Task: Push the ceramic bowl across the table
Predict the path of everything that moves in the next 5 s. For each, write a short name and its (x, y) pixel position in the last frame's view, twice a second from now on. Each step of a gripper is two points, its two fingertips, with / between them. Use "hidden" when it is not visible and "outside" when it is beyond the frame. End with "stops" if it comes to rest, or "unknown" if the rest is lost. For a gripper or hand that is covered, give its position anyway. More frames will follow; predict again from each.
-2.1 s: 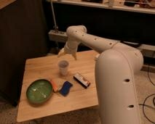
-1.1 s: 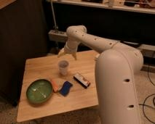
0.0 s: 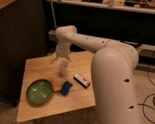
robot's right gripper: (50, 64)/(66, 62) (39, 76)/(55, 70) (32, 87)/(41, 82) (32, 87)/(41, 82) (34, 88)/(44, 85) (34, 88)/(44, 84) (39, 89)/(49, 86) (43, 87)/(47, 86) (46, 86)/(47, 86) (45, 88)/(46, 88) (46, 88)/(47, 87)

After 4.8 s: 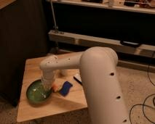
green ceramic bowl: (39, 92) (39, 92) (40, 92) (43, 91) (47, 91) (51, 91) (57, 91) (63, 91) (67, 91) (73, 91) (80, 92)
orange toy carrot: (55, 86) (55, 86) (55, 86) (59, 86) (63, 85) (67, 86) (72, 88) (77, 91) (82, 92) (88, 91) (95, 90)
blue sponge: (66, 89) (66, 89) (66, 89) (68, 89) (70, 89) (73, 88) (78, 87) (83, 87) (87, 85) (91, 83) (95, 79)
small black and white box: (82, 81) (82, 81) (82, 81) (82, 81) (82, 81) (82, 81) (82, 80) (84, 79) (86, 78) (87, 76) (88, 75)
robot's right gripper: (46, 88)/(47, 88) (47, 87)/(48, 87) (48, 88)/(49, 88) (50, 88)/(51, 88) (54, 89)/(55, 88) (60, 89)/(61, 89) (66, 88)/(67, 87) (72, 87)/(73, 87) (76, 88)/(77, 87) (82, 88)/(83, 88) (90, 89)/(90, 89)

